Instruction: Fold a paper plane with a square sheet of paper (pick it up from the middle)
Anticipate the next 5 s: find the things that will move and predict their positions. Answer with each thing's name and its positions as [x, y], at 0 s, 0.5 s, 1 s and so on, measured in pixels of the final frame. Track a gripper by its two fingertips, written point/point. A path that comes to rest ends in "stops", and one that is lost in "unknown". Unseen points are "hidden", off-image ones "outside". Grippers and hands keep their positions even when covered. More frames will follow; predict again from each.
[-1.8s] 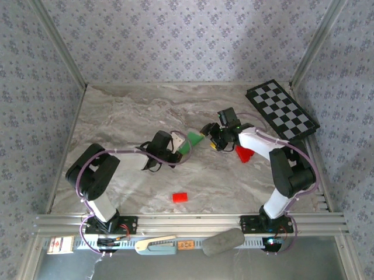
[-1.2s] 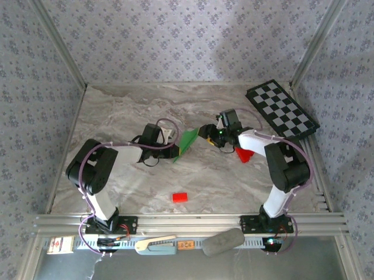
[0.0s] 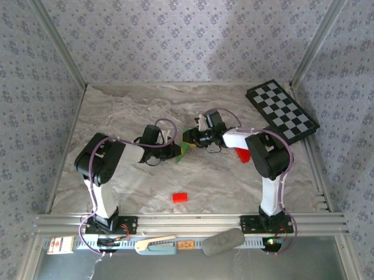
robot's left gripper: [183, 152]/[183, 152] [182, 153]/[183, 152] [182, 153]/[182, 153] [181, 153]/[181, 153] [182, 153]/[182, 153] [181, 153]/[182, 153] [181, 153]/[182, 153] [181, 153]/[182, 153] [179, 156]/[180, 155] [175, 157]/[178, 155] [179, 150]/[181, 149]

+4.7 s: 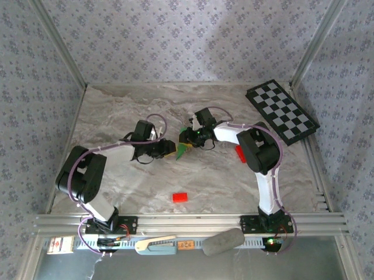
robot's left gripper: [174, 152]/[177, 150] [181, 151]/[182, 150] [182, 154]/[182, 154] [182, 156]/[182, 156] [182, 158]/[182, 157] [181, 158]/[181, 158] [181, 158]/[181, 158] [181, 158]/[181, 158] [179, 160]/[179, 160] [179, 157]/[179, 157] [182, 157]/[182, 157]

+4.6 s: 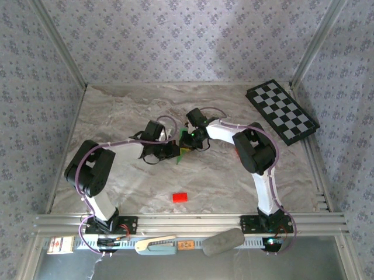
robot's left gripper: [181, 154]/[181, 154] [182, 158]/[182, 158] [179, 164]/[179, 164] [177, 161]/[177, 161] [180, 155]/[181, 155] [180, 155]/[180, 155] [179, 155]/[179, 155] [179, 156]/[179, 156] [178, 155]/[179, 155] [178, 155]/[178, 155] [176, 149]/[179, 148]
robot's right gripper: [182, 148]/[184, 148] [182, 148]/[184, 149] [182, 148]/[184, 149] [182, 148]/[184, 149] [182, 148]/[184, 148] [184, 145]/[186, 146] [183, 144]/[184, 144] [185, 143]/[186, 143] [189, 134]/[191, 135] [195, 126]/[197, 127] [204, 117]/[209, 118]

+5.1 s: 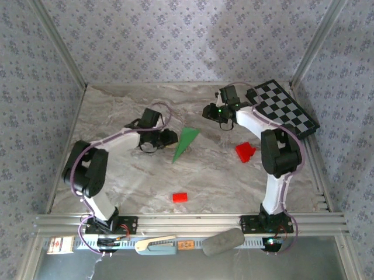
green folded paper: [185, 141] [185, 141] [185, 141] [185, 141] [185, 141] [177, 140] [167, 138] [173, 142] stops
robot's left gripper: [173, 143]/[177, 141] [138, 133]/[150, 125] [123, 139]/[139, 129] [122, 139]/[139, 130] [123, 140]/[140, 130] [128, 141]/[142, 130] [136, 144]/[148, 133] [153, 153]/[163, 144] [163, 145]/[170, 140] [164, 143]/[166, 142] [160, 146]/[164, 145]
robot's right gripper: [204, 115]/[210, 117] [190, 131]/[202, 133] [182, 137]/[194, 140] [185, 140]/[195, 143] [191, 142]/[192, 142] [180, 129]/[180, 129] [172, 136]/[172, 136] [180, 141]/[180, 141] stops

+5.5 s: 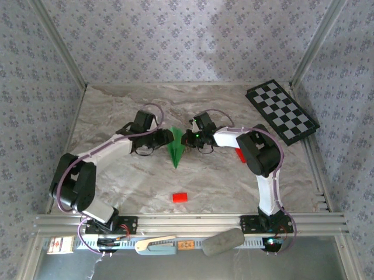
green folded paper: [175, 144] [175, 144] [175, 145] [175, 145] [175, 145] [176, 144] [175, 138] [180, 123] stops
robot's left gripper: [167, 142]/[173, 139] [172, 150]/[178, 147] [173, 153]/[180, 151] [172, 154]/[178, 153] [173, 154]/[177, 154] [173, 152]/[175, 152] [174, 142]/[174, 142] [177, 129]/[178, 129] stops
robot's right gripper: [182, 142]/[182, 143] [182, 142]/[182, 143] [182, 143]/[182, 143] [182, 143]/[182, 143] [181, 143]/[182, 143] [181, 143]/[182, 143] [188, 133]/[197, 135] [210, 128]/[222, 131] [211, 131]/[225, 134] stops

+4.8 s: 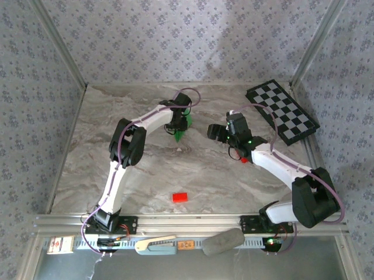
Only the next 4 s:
robot's left gripper: [176, 129]/[180, 129] [176, 126]/[181, 126] [176, 124]/[182, 124] [175, 120]/[183, 120] [151, 98]/[168, 96] [96, 129]/[116, 120] [85, 143]/[105, 133] [100, 141]/[120, 136] [105, 135]/[124, 132]
robot's right gripper: [212, 129]/[228, 132] [211, 129]/[228, 132] [210, 130]/[227, 133] [210, 130]/[227, 133] [216, 117]/[237, 119] [245, 120]/[266, 124] [257, 130]/[278, 135] [249, 135]/[270, 135] [248, 134]/[268, 133]

